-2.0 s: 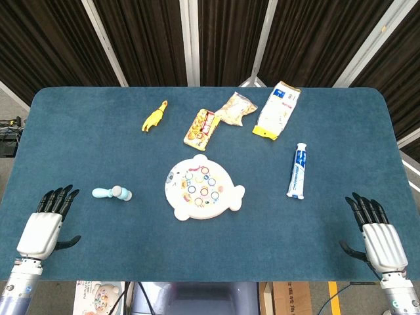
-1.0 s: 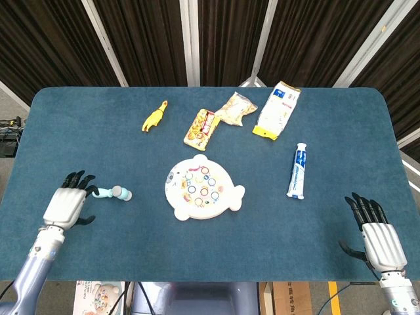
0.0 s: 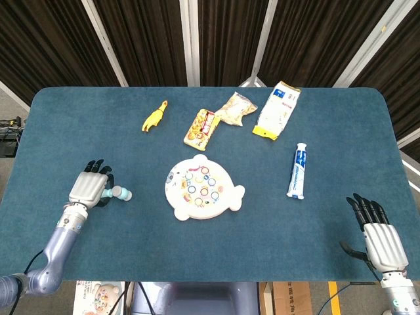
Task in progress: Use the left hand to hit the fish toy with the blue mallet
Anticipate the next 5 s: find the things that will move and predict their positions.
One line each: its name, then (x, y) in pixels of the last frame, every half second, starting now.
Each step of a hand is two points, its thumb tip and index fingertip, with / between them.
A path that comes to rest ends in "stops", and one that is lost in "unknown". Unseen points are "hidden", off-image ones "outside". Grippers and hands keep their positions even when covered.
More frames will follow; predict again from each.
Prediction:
light blue toy mallet: (114, 193) (114, 193) (114, 193) (114, 192) (118, 190) (125, 184) (149, 172) (180, 162) (180, 168) stops
left hand: (110, 198)/(112, 186) (115, 198)/(117, 184) (116, 198)/(118, 184) (116, 196)/(118, 184) (119, 193)/(121, 182) (126, 188)/(125, 179) (150, 176)/(150, 165) (179, 167)/(182, 154) (181, 172)/(184, 161) stops

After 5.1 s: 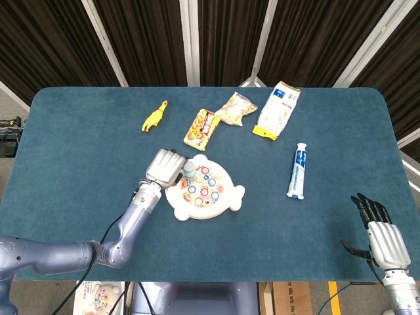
light blue toy mallet: (181, 170) (190, 171) (191, 172) (189, 172) (166, 176) (133, 188) (128, 194) (125, 198) (118, 201) (118, 197) (118, 195)
left hand: (182, 175)/(186, 163) (191, 175)/(195, 163) (192, 176)/(196, 164) (189, 176)/(193, 164) (166, 181)/(169, 169) (133, 193)/(135, 182) (128, 199)/(130, 188) (125, 203)/(128, 191) (118, 206)/(122, 193) (119, 201)/(122, 188) (119, 199)/(121, 185)

